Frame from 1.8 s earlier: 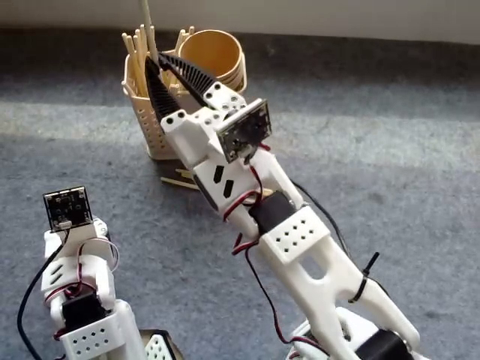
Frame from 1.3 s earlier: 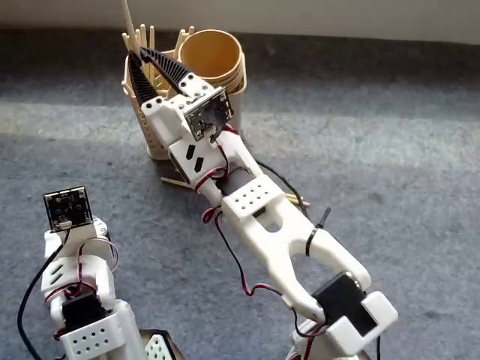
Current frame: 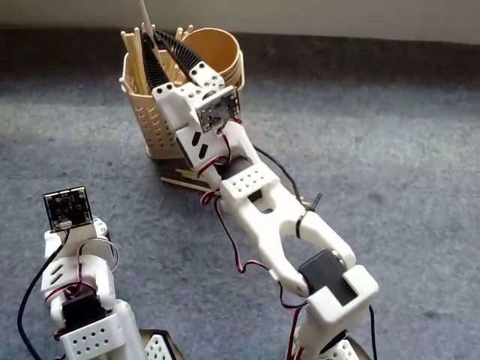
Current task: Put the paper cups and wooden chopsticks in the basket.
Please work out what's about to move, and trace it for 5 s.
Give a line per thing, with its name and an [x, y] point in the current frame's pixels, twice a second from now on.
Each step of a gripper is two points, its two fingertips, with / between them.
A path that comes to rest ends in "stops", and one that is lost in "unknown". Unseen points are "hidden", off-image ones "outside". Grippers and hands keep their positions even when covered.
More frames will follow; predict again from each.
wooden chopstick: [151, 38] [146, 37] [134, 48] [133, 63] [133, 58] [133, 53] [135, 54] [141, 74] stops
right gripper: [144, 34]/[155, 31] [139, 33]/[149, 31] [127, 47]/[137, 43] [127, 65]/[137, 61] [127, 59]/[137, 55] [127, 53]/[136, 49] [127, 48]/[138, 42] [126, 50]/[147, 36] [124, 63]/[145, 45] [142, 111]/[162, 93] [182, 178]/[201, 162]

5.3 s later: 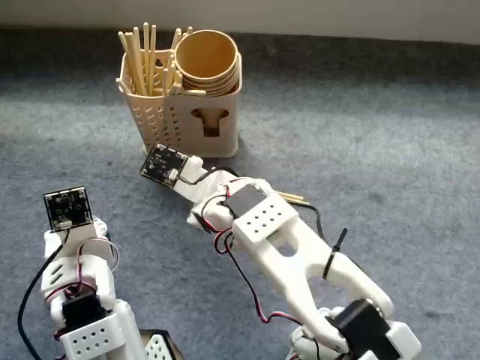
wooden chopstick: hidden [226, 193] [226, 193] [226, 197] [225, 201] [222, 211] [207, 198] [188, 178] [152, 131] [128, 72] [145, 34]
right gripper: [208, 206]/[223, 189] [212, 204]/[225, 186] [214, 199]/[226, 183] [217, 205]/[227, 188] [217, 212]/[225, 199] [217, 214]/[222, 207] [205, 203]/[211, 198] [191, 189]/[197, 184] [148, 133]/[157, 128] [121, 74]/[133, 70] [137, 26]/[147, 24]

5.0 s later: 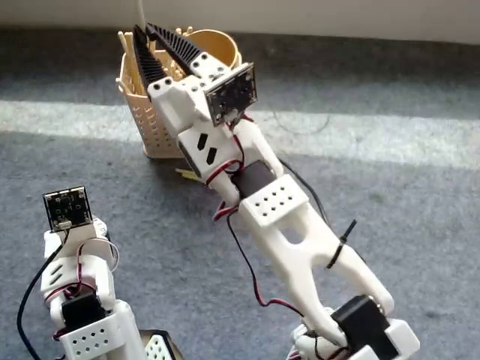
wooden chopstick: [145, 34] [147, 45] [148, 50] [146, 65] [145, 75] stops
right gripper: [137, 26]/[147, 24] [140, 40]/[150, 37] [141, 46]/[153, 41] [141, 45]/[156, 36] [149, 81]/[164, 69] [161, 143]/[177, 130] [189, 201]/[204, 186] [215, 212]/[227, 196] [228, 203]/[239, 188] [232, 197]/[243, 183] [232, 204]/[241, 189]

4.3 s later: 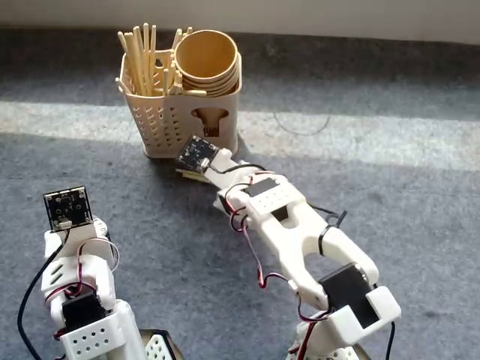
wooden chopstick: [245, 189] [245, 193] [244, 197] [244, 200] [244, 200] [244, 200] [243, 207] [241, 217] [232, 217] [206, 191] [173, 132]
right gripper: [233, 194]/[243, 180] [232, 201]/[242, 187] [231, 208]/[241, 193] [230, 212]/[239, 198] [227, 209]/[236, 195] [223, 207]/[233, 192] [222, 209]/[230, 197] [223, 215]/[227, 208] [215, 211]/[219, 205] [189, 180]/[196, 175] [159, 119]/[169, 115]

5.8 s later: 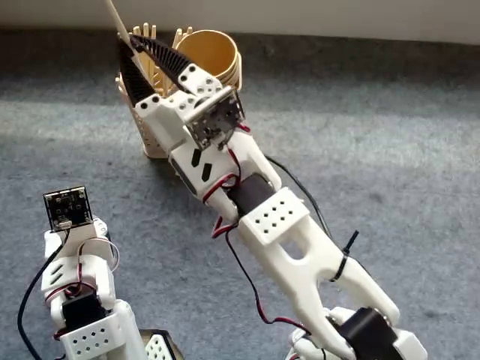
wooden chopstick: [133, 51] [131, 43] [130, 42] [134, 74] [137, 99] stops
right gripper: [120, 38]/[131, 34] [118, 30]/[128, 26] [119, 31]/[130, 25] [133, 63]/[148, 54] [150, 101]/[168, 88] [181, 159]/[197, 144] [207, 194]/[221, 178] [216, 195]/[227, 180] [217, 196]/[226, 182] [218, 202]/[226, 189] [218, 206]/[227, 192]

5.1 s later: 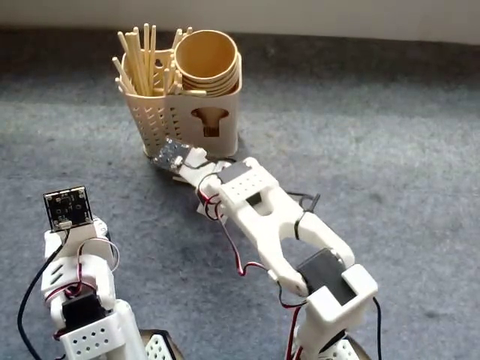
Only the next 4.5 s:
wooden chopstick: [237, 192] [238, 200] [239, 216] hidden [186, 172] [158, 112] [145, 61] [133, 14] [135, 41] [139, 67]
right gripper: [218, 206]/[227, 192] [220, 203]/[228, 191] [226, 216]/[230, 208] [216, 218]/[221, 212] [186, 181]/[195, 177] [153, 112]/[162, 109] [137, 55]/[148, 52] [123, 5]/[134, 4] [127, 36]/[136, 32] [126, 54]/[140, 45]

